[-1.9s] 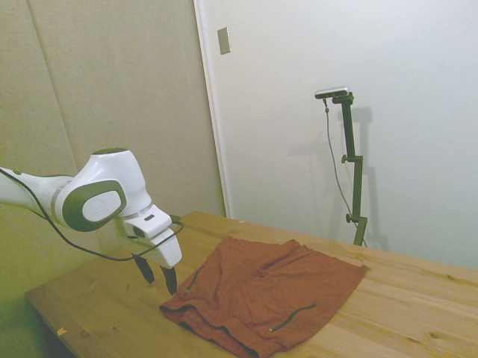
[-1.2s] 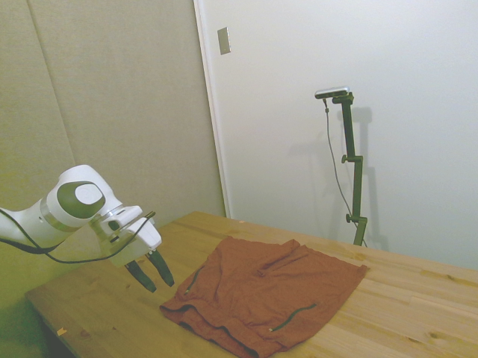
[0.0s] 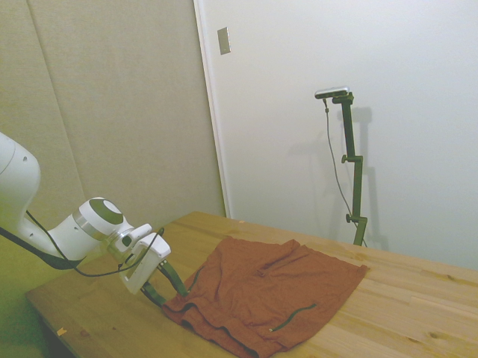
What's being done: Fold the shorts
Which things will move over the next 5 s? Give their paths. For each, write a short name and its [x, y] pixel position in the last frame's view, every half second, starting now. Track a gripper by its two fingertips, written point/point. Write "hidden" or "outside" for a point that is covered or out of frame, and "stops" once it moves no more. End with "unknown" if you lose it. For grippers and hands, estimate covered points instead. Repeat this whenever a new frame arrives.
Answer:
rust-red shorts: [264, 292] [264, 292] [264, 292] [264, 292] [261, 292] [262, 290] [269, 294] [273, 296] stops
gripper: [184, 293]/[170, 308] [182, 298]/[170, 311] [177, 305]/[170, 312] [172, 309]/[172, 310] [166, 299]/[166, 299] [181, 275]/[181, 275] [212, 273]/[212, 273] [236, 319]/[236, 319] [251, 330]/[251, 330] [244, 325]/[232, 312] [204, 277]/[187, 281]

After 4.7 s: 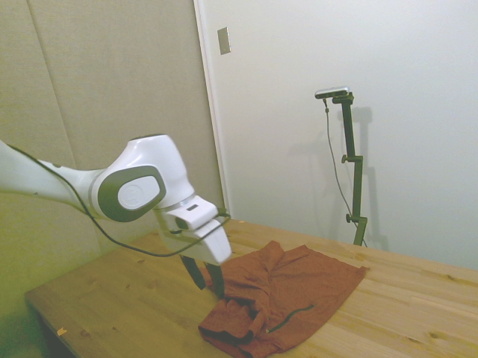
gripper: [224, 296]/[209, 289] [209, 264]/[192, 274] [215, 260]/[201, 275] [205, 258]/[191, 272] [200, 260]/[186, 273] [216, 263]/[201, 276] [226, 262]/[211, 275] [223, 268]/[214, 275] [219, 272]/[216, 275] [218, 270]/[218, 270] [235, 235]/[235, 235]

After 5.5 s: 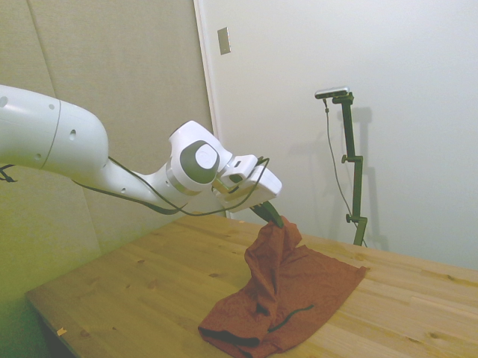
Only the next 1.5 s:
gripper: [279, 225]/[279, 225] [319, 237]/[319, 237] [340, 230]/[332, 229] [266, 250]/[252, 245]

